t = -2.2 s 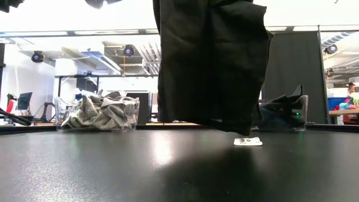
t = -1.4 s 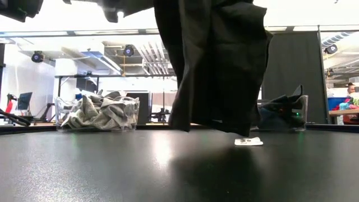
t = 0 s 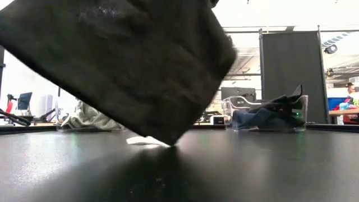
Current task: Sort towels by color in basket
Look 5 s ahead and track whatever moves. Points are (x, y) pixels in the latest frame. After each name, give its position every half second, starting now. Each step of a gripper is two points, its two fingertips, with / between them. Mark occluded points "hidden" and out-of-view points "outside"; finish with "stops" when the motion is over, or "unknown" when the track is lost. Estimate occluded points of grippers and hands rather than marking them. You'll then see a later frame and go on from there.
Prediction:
black cloth with white tag: (126, 52) (124, 55) (142, 60) (181, 63) (211, 56) (202, 46) (181, 29) (176, 23) (170, 16) (165, 11) (160, 16)
left gripper: outside outside outside outside (150, 4)/(149, 8) (158, 7)/(157, 10) (163, 8)/(161, 11) (160, 9)/(158, 12) (157, 10)/(154, 13) (154, 10)/(151, 14) (154, 11)/(151, 14)

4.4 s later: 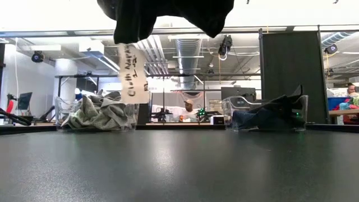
black cloth with white tag: (165, 10) (161, 15) (157, 20) (160, 24) (165, 23) (175, 32) (197, 50) (222, 61) (244, 84) (241, 100) (243, 102)
left gripper: (154, 10)/(151, 13) (154, 11)/(151, 14) (154, 11)/(151, 15) (155, 6)/(153, 10) (158, 7)/(155, 11) (152, 17)/(149, 21) (142, 31)/(139, 36) (137, 29)/(136, 33) (135, 25)/(134, 30) (135, 26)/(134, 31) (137, 27)/(135, 32)
right gripper: outside outside (178, 8)/(181, 12) (176, 5)/(178, 8) (178, 12)/(180, 15) (187, 23)/(189, 26) (204, 39)/(207, 41) (222, 53)/(225, 55) (242, 81)/(245, 82) (239, 100)/(243, 100) (239, 97)/(246, 96)

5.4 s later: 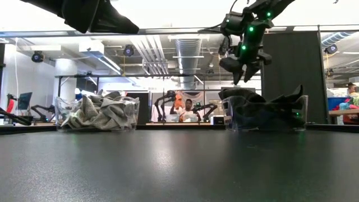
black cloth with white tag: (243, 100) (247, 107) (252, 108) stops
clear bin of dark towels: (265, 113) (265, 113) (270, 113) (274, 113) (274, 113) (271, 113) stops
right gripper: (235, 85)/(245, 82) (243, 108)/(247, 108) (243, 95)/(246, 96) (242, 83)/(245, 84) (249, 106)/(252, 106) (247, 107)/(250, 107) (262, 109)/(265, 109) (273, 112)/(277, 112) (271, 110)/(275, 110) (276, 94)/(279, 95) (307, 96)/(310, 96)

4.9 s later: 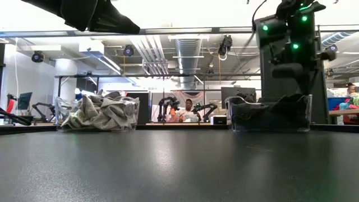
left gripper: (140, 28)/(137, 33) (140, 28)/(137, 33) (140, 28)/(137, 33) (140, 29)/(138, 34) (141, 30)/(139, 35) (137, 22)/(135, 26) (134, 13)/(131, 17) outside outside outside (100, 7)/(99, 10)
right gripper: (305, 95)/(307, 95) (309, 99)/(312, 99) (308, 100)/(310, 99) (301, 102)/(304, 102) (291, 108)/(294, 108) (266, 94)/(269, 94) (241, 80)/(244, 81) (225, 0)/(229, 0) outside outside (275, 0)/(278, 2)

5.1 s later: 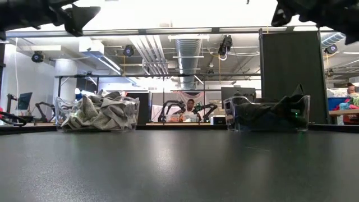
left gripper: (100, 7)/(99, 10) (85, 12)/(85, 15) (85, 11)/(85, 15) (77, 2)/(88, 18) (84, 33)/(94, 45) stops
right gripper: (275, 0)/(278, 2) (291, 0)/(293, 2) outside outside (301, 16)/(300, 20) (298, 20)/(297, 23) stops

